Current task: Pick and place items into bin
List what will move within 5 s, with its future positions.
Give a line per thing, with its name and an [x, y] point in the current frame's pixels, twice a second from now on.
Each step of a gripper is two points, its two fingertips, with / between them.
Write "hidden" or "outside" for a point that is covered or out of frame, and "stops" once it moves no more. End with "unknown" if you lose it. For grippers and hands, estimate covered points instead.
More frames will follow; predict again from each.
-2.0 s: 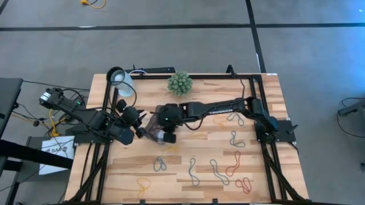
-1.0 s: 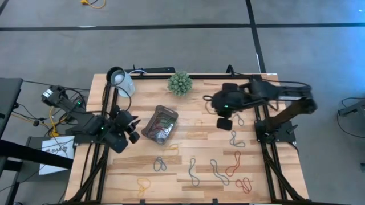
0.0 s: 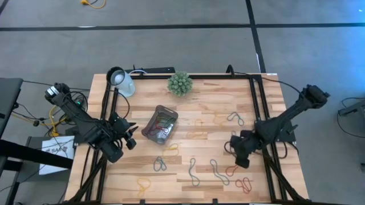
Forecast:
red rubber band: [233, 163] [233, 163] [233, 164] [232, 165] hidden [188, 133] [184, 135] [182, 134] [175, 133] [168, 132] [163, 131]
robot's left gripper: [136, 123]/[138, 126] [136, 123]/[138, 126] [136, 123]/[138, 126] [137, 121]/[139, 124] [145, 120]/[147, 122] [170, 123]/[171, 127] [183, 124]/[184, 129] [182, 124]/[183, 125] [172, 119]/[172, 119] [154, 119]/[154, 119] [158, 125]/[158, 125]
robot's right gripper: [237, 155]/[237, 153] [239, 154]/[240, 152] [238, 153]/[239, 152] [221, 147]/[222, 147] [194, 128]/[194, 128] [185, 127]/[185, 127] [183, 125]/[183, 125] [183, 124]/[183, 124] [188, 134]/[189, 132] [192, 144]/[192, 141] [192, 144]/[192, 141]

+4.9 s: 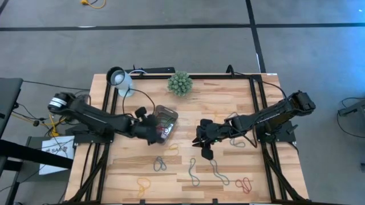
robot's left gripper: [158, 122]/[158, 122] [159, 127]/[159, 127] [159, 126]/[160, 129] [159, 124]/[161, 127] [159, 125]/[161, 128] [161, 125]/[163, 128] stops
robot's right gripper: [193, 145]/[193, 142] [192, 144]/[192, 141] [205, 151]/[205, 148] [236, 176]/[237, 174] [242, 183]/[244, 181] [240, 185]/[242, 183] [241, 184]/[243, 182] [240, 187]/[241, 186] [230, 176]/[230, 176] [231, 175]/[231, 175] [240, 188]/[242, 185]

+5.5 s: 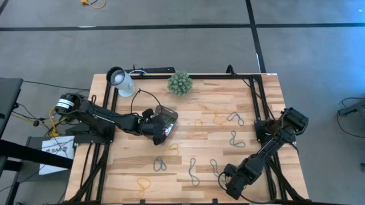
red rubber band: [243, 184] hidden hidden [190, 132] [181, 127] [179, 126] [176, 124] [172, 122] [168, 122] [161, 128] hidden
robot's left gripper: [162, 124]/[164, 127] [162, 122]/[164, 125] [162, 119]/[164, 122] [176, 122]/[178, 126] [180, 123]/[181, 127] [179, 123]/[181, 126] [180, 125]/[180, 125] [178, 120]/[178, 120] [164, 112]/[164, 112] [152, 120]/[152, 120] [159, 127]/[159, 127]
robot's right gripper: [239, 188]/[241, 184] [237, 184]/[237, 184] [215, 161]/[215, 161] [191, 133]/[191, 133] [183, 127]/[183, 127] [182, 126]/[182, 126] [182, 126]/[182, 126] [183, 130]/[184, 128] [191, 135]/[192, 132] [191, 138]/[192, 136] [190, 138]/[191, 136]

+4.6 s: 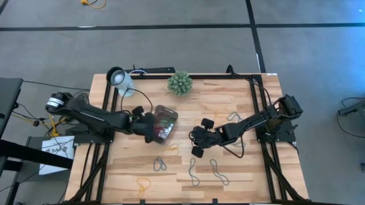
yellow rubber band: [171, 150] [171, 150] [171, 150] [171, 150] [171, 150] [171, 150] [171, 150] [171, 150] [171, 150] [169, 150] [165, 138]
robot's left gripper: [154, 123]/[154, 123] [161, 126]/[161, 126] [164, 128]/[164, 129] [163, 124]/[164, 128] [167, 119]/[167, 123] [153, 108]/[153, 112] [147, 113]/[149, 117] [150, 120]/[152, 124] stops
robot's right gripper: [190, 138]/[191, 136] [190, 138]/[191, 136] [190, 138]/[191, 136] [192, 140]/[193, 138] [191, 142]/[191, 139] [188, 147]/[189, 145] [178, 147]/[178, 145] [171, 148]/[172, 145] [175, 149]/[175, 147] [172, 149]/[172, 149] [164, 135]/[164, 135]

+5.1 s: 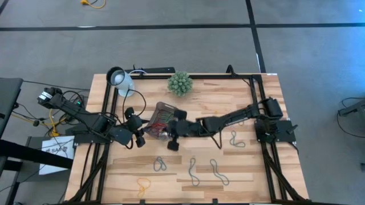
yellow rubber band: [164, 134] [159, 119] [158, 121] [158, 127] stops
robot's left gripper: [150, 121]/[152, 126] [150, 121]/[151, 126] [149, 121]/[151, 126] [149, 121]/[151, 126] [149, 122]/[151, 126] [149, 125]/[151, 129] [149, 124]/[151, 128] [149, 129]/[150, 134] [144, 170]/[143, 174] [138, 177]/[138, 180] [141, 174]/[141, 177]
robot's right gripper: [163, 129]/[163, 129] [161, 113]/[161, 113] [158, 119]/[158, 119] [156, 123]/[156, 123] [154, 122]/[154, 122] [157, 127]/[157, 127] [163, 127]/[164, 125] [163, 129]/[164, 126] [173, 130]/[173, 127] stops

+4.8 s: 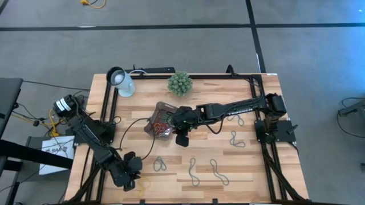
yellow rubber band: [143, 187] [143, 187] [143, 187] [142, 174] [145, 160] [154, 145] [163, 129] [164, 124] [163, 120] stops
robot's left gripper: [140, 175]/[140, 178] [142, 176]/[142, 180] [142, 178]/[142, 180] [146, 170]/[146, 170] [144, 137]/[144, 137] [156, 112]/[156, 112] [161, 114]/[161, 114] [160, 115]/[160, 117] [165, 107]/[165, 109] [145, 95]/[146, 97] [144, 106]/[145, 108]
robot's right gripper: [173, 133]/[174, 130] [173, 133]/[174, 130] [173, 132]/[174, 130] [174, 132]/[174, 129] [184, 133]/[184, 130] [193, 131]/[193, 127] [198, 132]/[198, 129] [198, 132]/[198, 128] [209, 131]/[210, 128] [225, 117]/[226, 115] [220, 124]/[220, 122]

